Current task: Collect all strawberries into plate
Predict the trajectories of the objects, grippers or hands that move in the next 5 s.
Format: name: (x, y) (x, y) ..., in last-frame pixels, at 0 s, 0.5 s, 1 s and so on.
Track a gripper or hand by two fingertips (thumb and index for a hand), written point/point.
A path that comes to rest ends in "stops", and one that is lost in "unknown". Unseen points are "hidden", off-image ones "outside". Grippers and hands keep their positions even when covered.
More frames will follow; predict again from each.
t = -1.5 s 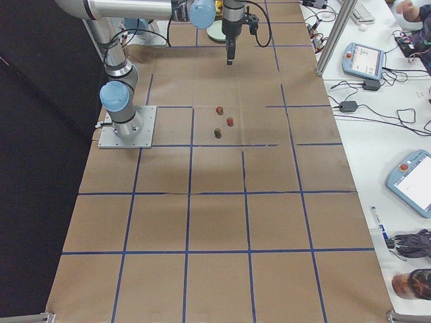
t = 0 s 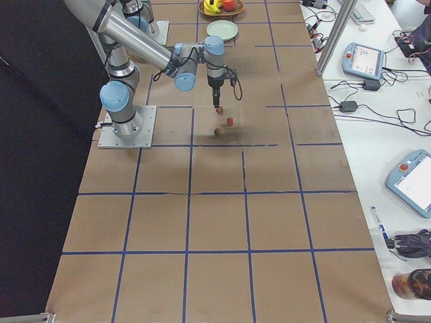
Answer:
red strawberry: (220, 110) (220, 110) (220, 110) (223, 108) (228, 104) (238, 85) (240, 67) hidden hidden hidden hidden
robot's left gripper: outside/(212, 5) outside/(212, 5) outside/(212, 6) outside/(212, 7) outside/(212, 8) outside/(212, 8) outside/(212, 8) (210, 0)/(212, 9) outside/(212, 8) (212, 6)/(213, 15) (222, 22)/(225, 30)
robot's right gripper: (217, 94)/(216, 107) (218, 102)/(217, 114) (218, 106)/(218, 114) (221, 107)/(221, 112) (227, 103)/(227, 108) (239, 81)/(239, 86) (241, 64)/(240, 68) (239, 69)/(238, 73) (239, 60)/(238, 69) (240, 61)/(239, 73) (236, 92)/(236, 106)

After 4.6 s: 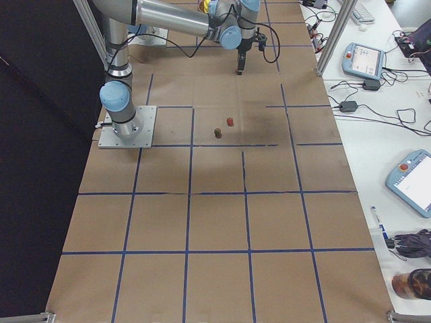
red strawberry: (230, 122) (230, 122) (230, 122) (230, 122) (230, 122) (233, 120) (241, 110) (243, 91) (242, 82) (241, 73) (241, 70)
robot's left gripper: (212, 7)/(214, 16) (223, 24)/(226, 32) (237, 45)/(239, 53) (242, 60)/(243, 69) (240, 66)/(241, 75) (239, 69)/(240, 75) (241, 61)/(241, 65) (234, 33)/(233, 36) (223, 26)/(222, 29) (222, 26)/(220, 30) (223, 22)/(220, 30)
robot's right gripper: (240, 63)/(239, 75) (235, 96)/(236, 110) (229, 115)/(229, 129) (229, 115)/(229, 129) (229, 118)/(230, 127) (233, 119)/(233, 124) (242, 110)/(242, 115) (243, 88)/(243, 93) (239, 70)/(239, 75) stops

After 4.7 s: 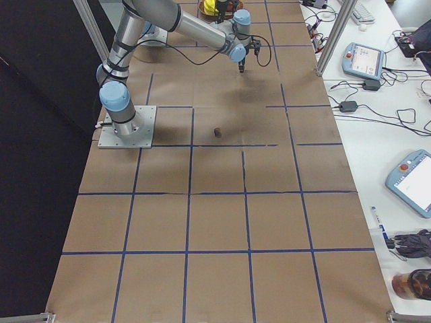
red strawberry: (241, 70) (241, 70) hidden hidden hidden (241, 70) (241, 70) (236, 60) (229, 44) (223, 31) hidden
dark strawberry with green top: (218, 133) (218, 133) (218, 133) (218, 133) (218, 133) (218, 133) (218, 133) (218, 132) (219, 130) (221, 126) (230, 104)
person's hand: outside outside outside outside outside (422, 27)/(425, 23) (412, 33)/(411, 37) (410, 32)/(409, 36) (408, 32)/(407, 35) stops
robot's left gripper: (222, 25)/(220, 29) (223, 21)/(221, 29) (225, 20)/(224, 29) (231, 29)/(231, 38) (240, 50)/(241, 59) (243, 62)/(244, 70) (242, 67)/(243, 74) (244, 67)/(244, 70) (238, 43)/(238, 47) (224, 30)/(223, 33) (221, 30)/(220, 35)
robot's right gripper: (242, 69)/(242, 73) (241, 65)/(240, 73) (244, 55)/(243, 67) (243, 71)/(244, 83) (230, 101)/(231, 115) (219, 116)/(221, 130) (217, 120)/(218, 134) (216, 123)/(217, 135) (217, 127)/(217, 132) (220, 126)/(221, 131) (232, 111)/(232, 116)

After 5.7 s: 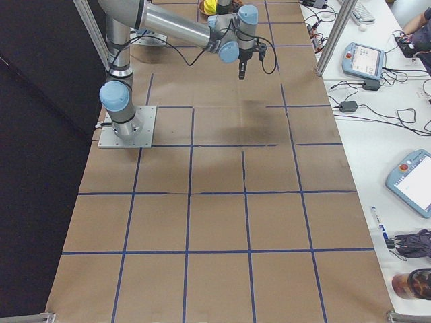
dark strawberry with green top: (241, 77) (240, 75) (239, 73) (238, 72) (238, 72) (238, 71) (238, 71) (240, 71) (239, 59) (236, 43) hidden
robot's left gripper: (222, 25)/(220, 34) (224, 25)/(222, 34) (226, 28)/(225, 36) (229, 31)/(229, 39) (233, 43)/(233, 51) (238, 60)/(237, 69) (237, 67)/(237, 76) (240, 70)/(240, 75) (245, 62)/(245, 66) (234, 37)/(233, 41) (227, 27)/(226, 31)
robot's right gripper: (242, 74)/(241, 79) (241, 67)/(241, 71) (239, 69)/(238, 73) (241, 56)/(239, 67) (241, 55)/(239, 67) (225, 56)/(224, 69) (225, 49)/(223, 62) (229, 47)/(227, 60) stops

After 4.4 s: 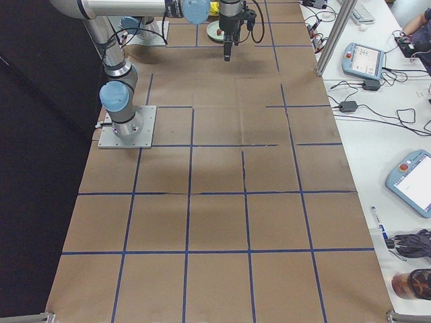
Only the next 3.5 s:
robot's left gripper: (237, 40)/(236, 44) (228, 28)/(226, 31) (228, 24)/(224, 32) (230, 25)/(229, 33) (231, 3)/(230, 13) outside outside outside

